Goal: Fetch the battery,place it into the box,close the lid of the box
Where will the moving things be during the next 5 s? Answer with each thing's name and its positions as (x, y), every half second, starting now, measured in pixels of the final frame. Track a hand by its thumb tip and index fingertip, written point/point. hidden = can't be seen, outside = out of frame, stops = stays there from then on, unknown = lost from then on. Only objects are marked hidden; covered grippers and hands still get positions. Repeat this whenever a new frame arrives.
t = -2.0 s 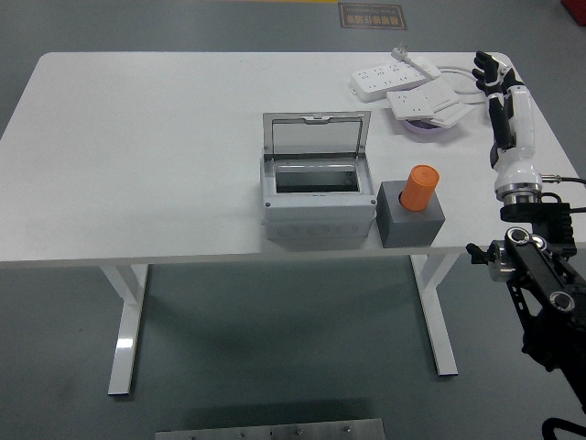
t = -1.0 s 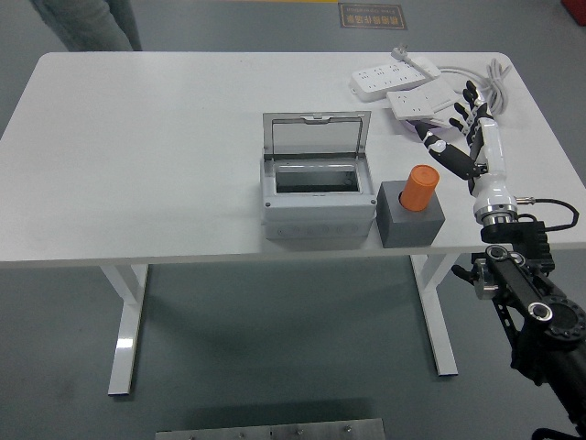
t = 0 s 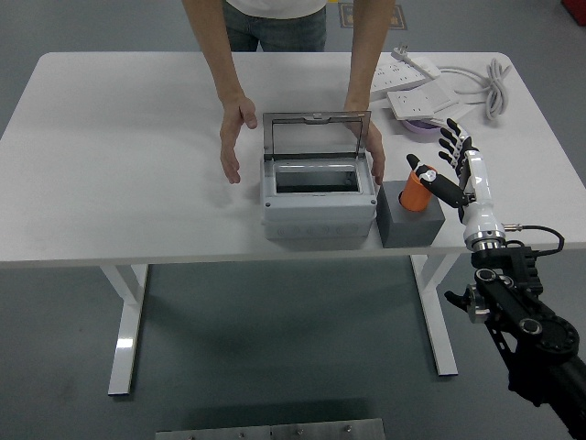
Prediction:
black and white robot hand: (409, 156)/(449, 120) (406, 163)/(436, 133) (391, 167)/(418, 136) (386, 171)/(410, 140) (392, 174)/(409, 145) (399, 174)/(407, 149) (400, 176)/(406, 153) (398, 178)/(401, 163) (400, 178)/(400, 170) (402, 176)/(401, 172) (403, 152)/(402, 148)
human hand on the left: (253, 126)/(238, 181) (274, 145)/(257, 194) (276, 145)/(257, 201) (277, 145)/(257, 203) stops
human hand on the right: (349, 127)/(378, 182) (340, 138)/(374, 177) (334, 140)/(373, 178) stops

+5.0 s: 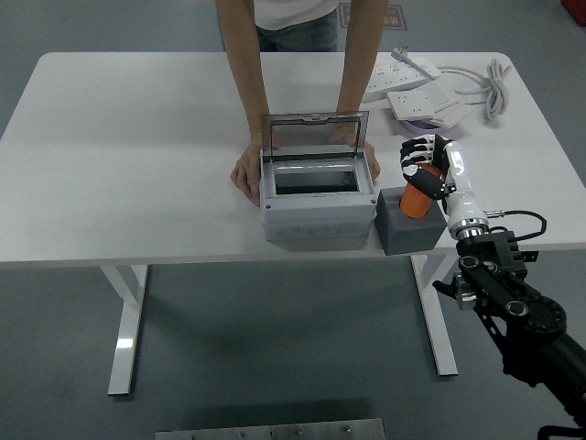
black and white robot hand: (403, 152)/(402, 148) (408, 129)/(407, 124) (403, 128)/(401, 125) (394, 130)/(413, 106) (396, 135)/(417, 112) (396, 142)/(417, 120) (396, 150)/(416, 129) (396, 159)/(416, 138) (393, 167)/(414, 144) (393, 175)/(414, 147) (397, 178)/(413, 149)

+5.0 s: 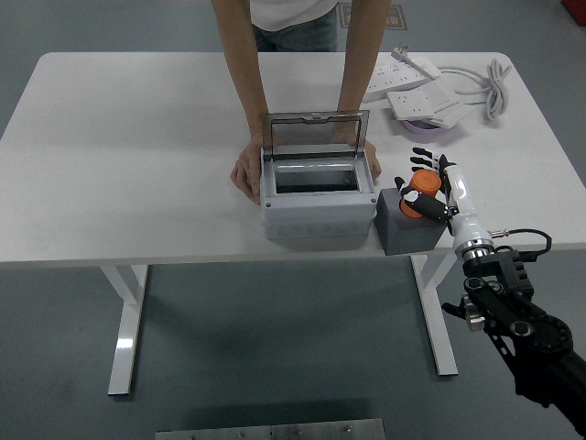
orange cylindrical battery: (420, 193) (422, 193) (424, 194) (425, 194) (427, 196) (430, 196) (432, 187) (435, 169) (442, 133) (418, 122) (395, 131)
black and white robot hand: (397, 178)/(413, 149) (401, 175)/(409, 157) (408, 172)/(410, 163) (409, 170)/(410, 163) (412, 168)/(410, 163) (414, 167)/(412, 164) (416, 158)/(414, 156) (419, 139)/(417, 137) (419, 106)/(418, 104) (388, 105)/(391, 95) (365, 116)/(369, 104)

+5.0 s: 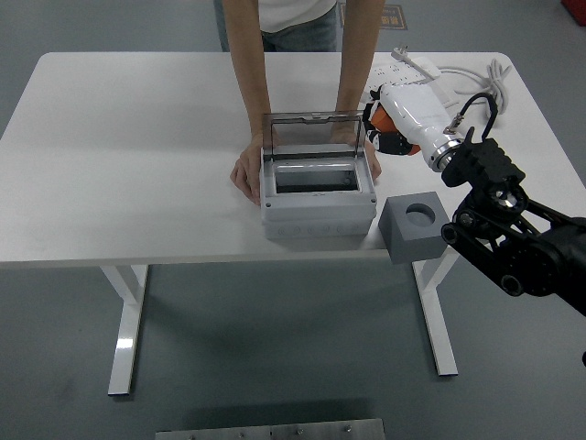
orange cylindrical battery: (395, 131) (353, 154) (323, 157) (319, 155) (318, 159) (323, 163) (326, 166) (327, 170) (324, 178) stops
black and white robot hand: (365, 116)/(369, 104) (324, 135)/(327, 122) (293, 139)/(296, 126) (290, 138)/(293, 124) (289, 141)/(292, 128) (294, 147)/(297, 134) (298, 152)/(298, 141) (299, 161)/(293, 150) (283, 167)/(287, 145) (282, 149)/(294, 120) (293, 119)/(309, 91)

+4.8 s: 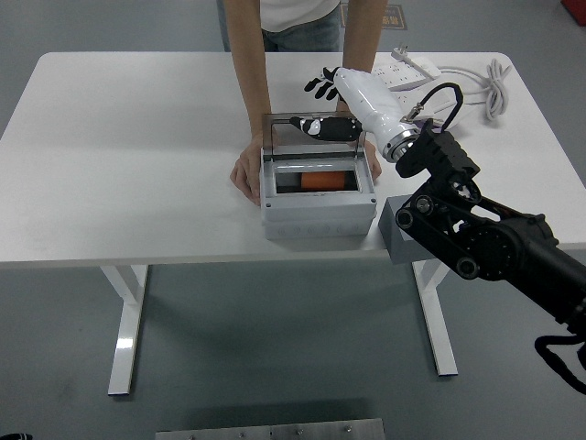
transparent hinged box lid: (315, 135) (315, 135) (316, 138) (317, 145) (317, 150) (319, 167) (320, 177) stops
black and white robot hand: (290, 120)/(306, 89) (297, 116)/(315, 94) (290, 104)/(318, 70) (286, 120)/(313, 85) (288, 148)/(313, 114) (289, 163)/(314, 134) (290, 168)/(316, 144) (314, 151)/(339, 131) (362, 114)/(388, 98) (435, 72)/(466, 63) (518, 48)/(567, 37)
human hand on the left: (280, 145)/(258, 203) (279, 145)/(258, 203) (273, 140)/(259, 203) (274, 142)/(259, 200) (278, 144)/(259, 200) (282, 147)/(259, 200) (283, 148)/(259, 200) (202, 77)/(185, 103) (120, 6)/(112, 5) outside outside
human hand on the right: (331, 141)/(374, 179) (333, 141)/(374, 179) (348, 136)/(375, 178) (357, 136)/(374, 176) (354, 137)/(378, 173) (352, 139)/(380, 172) (350, 141)/(379, 172) (266, 90)/(287, 114) (184, 38)/(195, 56) outside outside

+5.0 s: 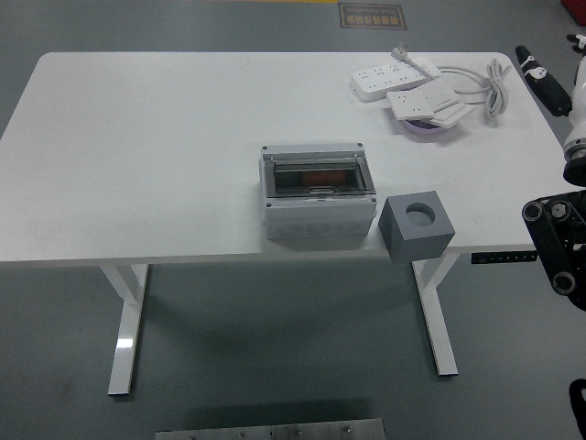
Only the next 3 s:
black and white robot hand: (518, 48)/(567, 37) (544, 81)/(571, 86) (530, 114)/(552, 121) (514, 122)/(539, 131) (507, 113)/(531, 125) (513, 77)/(529, 88) (494, 85)/(514, 83)

